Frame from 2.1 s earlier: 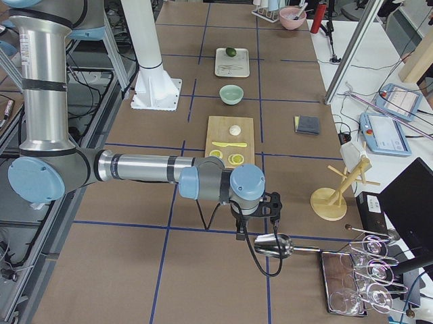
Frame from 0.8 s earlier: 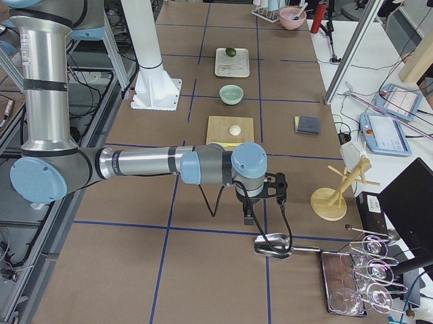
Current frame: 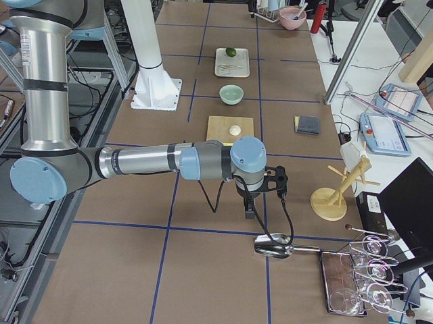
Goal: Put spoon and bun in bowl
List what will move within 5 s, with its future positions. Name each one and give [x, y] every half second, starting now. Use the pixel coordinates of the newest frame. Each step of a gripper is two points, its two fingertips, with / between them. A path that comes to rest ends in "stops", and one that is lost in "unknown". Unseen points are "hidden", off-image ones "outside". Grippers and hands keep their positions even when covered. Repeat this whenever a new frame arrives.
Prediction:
robot's left gripper: [254, 15]/[251, 20] [249, 31]/[248, 36] [240, 49]/[240, 55] [236, 58]/[236, 64] [236, 62]/[236, 68] [235, 64]/[235, 69] [235, 65]/[235, 69] [234, 65]/[235, 69] [234, 66]/[235, 69] [235, 67]/[235, 68] [236, 64]/[236, 65]
robot's right gripper: [249, 188]/[250, 213] [249, 185]/[250, 210] [249, 186]/[249, 210] [249, 185]/[250, 210] [250, 184]/[250, 208] [250, 183]/[250, 208] [250, 183]/[250, 208] [250, 180]/[251, 204] [253, 152]/[252, 173] [258, 123]/[256, 142] [254, 103]/[252, 119]

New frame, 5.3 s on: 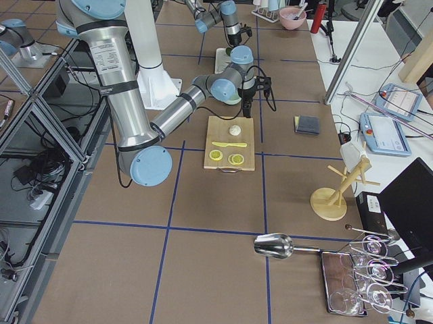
white spoon: hidden hidden hidden [240, 77] [240, 82] hidden hidden hidden [238, 93] stops
white round bun: [235, 130] [235, 130] [235, 130] [235, 130] [235, 130] [237, 125] [241, 116] [244, 107] [244, 92] [238, 89] [233, 89]
robot's left gripper: [239, 63]/[240, 64] [243, 65]/[244, 65] [244, 72]/[245, 72] [243, 78]/[244, 78] [243, 82]/[244, 82] [242, 87]/[243, 87] [240, 87]/[243, 88] [242, 72]/[246, 75] [251, 52]/[252, 59] [258, 36]/[258, 44] [264, 22]/[262, 30]
robot's right gripper: [250, 103]/[248, 118] [244, 113]/[242, 126] [239, 119]/[238, 132] [236, 122]/[234, 135] [234, 126]/[233, 136] [234, 129]/[234, 131] [236, 124]/[236, 126] [243, 107]/[243, 108] [243, 91]/[243, 93] [235, 87]/[235, 88] [232, 84]/[232, 91]

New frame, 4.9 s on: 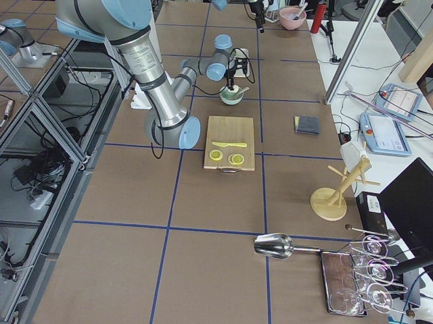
white round bun: [233, 88] [232, 91] [231, 94] stops
robot's left gripper: [263, 25]/[262, 34] [266, 9]/[262, 17] [264, 1]/[260, 9] [256, 1]/[253, 8] outside/[251, 2] outside/[248, 2] outside/[247, 2] stops
robot's right gripper: [232, 87]/[232, 90] [232, 77]/[231, 89] [232, 76]/[232, 88] [238, 79]/[238, 91] [252, 91]/[254, 103] [260, 117]/[265, 132] [251, 158]/[258, 176] [238, 192]/[243, 214] [243, 202]/[247, 226] [253, 218]/[257, 243] [256, 217]/[258, 242]

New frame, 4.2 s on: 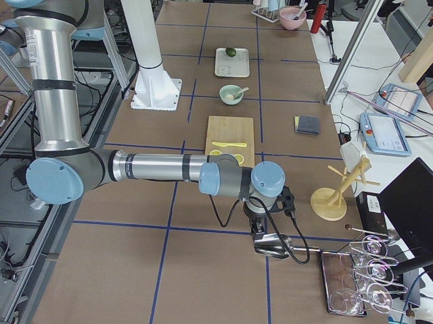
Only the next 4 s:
robot's right gripper: [248, 208]/[253, 233] [255, 218]/[258, 243] [256, 215]/[258, 241] [255, 207]/[256, 232] [253, 207]/[255, 232] [248, 210]/[249, 235] [248, 209]/[249, 234] [248, 207]/[250, 232] [249, 206]/[250, 231]

